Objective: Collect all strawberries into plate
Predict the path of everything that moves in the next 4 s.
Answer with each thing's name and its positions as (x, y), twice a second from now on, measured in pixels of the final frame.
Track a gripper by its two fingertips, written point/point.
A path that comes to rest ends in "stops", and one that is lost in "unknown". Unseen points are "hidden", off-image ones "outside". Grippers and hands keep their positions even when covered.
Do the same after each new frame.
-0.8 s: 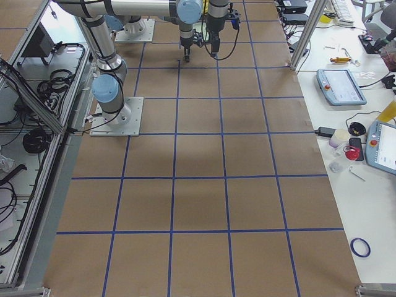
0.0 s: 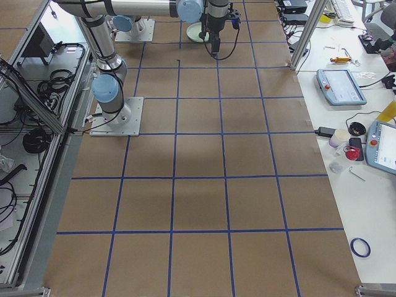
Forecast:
robot's left gripper: (203, 36)/(203, 39) (204, 30)/(204, 33) (211, 19)/(211, 27) outside/(216, 6) outside outside/(217, 3) outside stops
robot's right gripper: (211, 43)/(213, 56) (211, 43)/(213, 56) (211, 43)/(213, 56) (211, 43)/(213, 56) (212, 43)/(214, 56) (218, 47)/(221, 58) (221, 40)/(224, 52) (219, 39)/(222, 51) (217, 40)/(220, 52)

